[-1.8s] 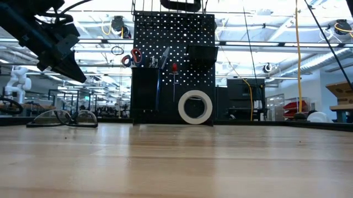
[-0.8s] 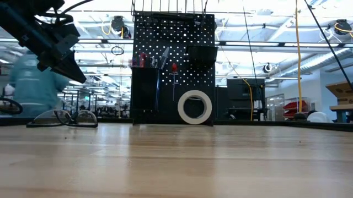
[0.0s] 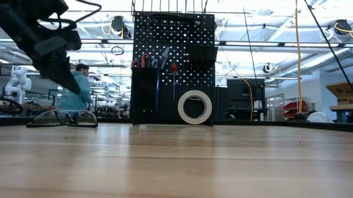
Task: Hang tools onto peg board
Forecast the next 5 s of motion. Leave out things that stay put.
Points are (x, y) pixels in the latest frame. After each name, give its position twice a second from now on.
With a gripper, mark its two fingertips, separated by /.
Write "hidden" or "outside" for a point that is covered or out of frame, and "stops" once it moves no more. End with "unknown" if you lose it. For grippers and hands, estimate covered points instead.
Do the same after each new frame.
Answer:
black-framed safety glasses: (62, 118) (62, 118) (55, 119) (85, 108) (124, 58) (129, 52) (126, 59) (125, 66) (123, 67) (122, 67) (126, 68)
robot's left gripper: (80, 89)/(80, 89) (73, 107)/(76, 109) (57, 124)/(59, 127) (75, 123)/(76, 123) (134, 64)/(134, 64) (131, 71)/(131, 71) (129, 74)/(129, 74) (124, 81)/(124, 81) (121, 83)/(121, 83) stops
robot's right gripper: outside (208, 6)/(204, 10) (229, 3)/(226, 7) (228, 5)/(225, 11) outside outside (140, 30)/(136, 25) (147, 47)/(143, 42) (148, 45)/(143, 41) (146, 48)/(142, 44) (142, 57)/(141, 56)

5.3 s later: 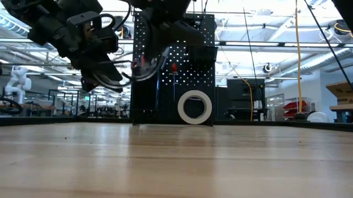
black-framed safety glasses: (128, 69) (151, 76) hidden hidden (178, 2) (180, 3) (182, 5) stops
robot's left gripper: (121, 85)/(121, 80) (118, 77)/(118, 67) (114, 72)/(114, 63) (113, 74)/(114, 67) (114, 75)/(116, 69) (114, 75)/(116, 70) (113, 76)/(116, 70) (114, 75)/(116, 69) (120, 46)/(120, 38) (109, 19)/(107, 9) (94, 24)/(91, 15)
robot's right gripper: (148, 56)/(147, 56) (173, 64)/(173, 64) outside outside outside (187, 0)/outside outside outside outside outside outside/(228, 3)

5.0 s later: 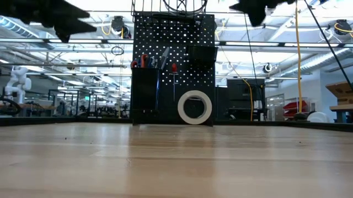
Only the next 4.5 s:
robot's left gripper: (94, 24)/(91, 15) (90, 36)/(87, 29) (94, 48)/(91, 41) (96, 52)/(93, 44) (95, 54)/(90, 48) stops
robot's right gripper: outside/(228, 3) (251, 20)/(248, 28) (266, 44)/(263, 50) (276, 54)/(272, 60) (276, 61)/(271, 63) stops

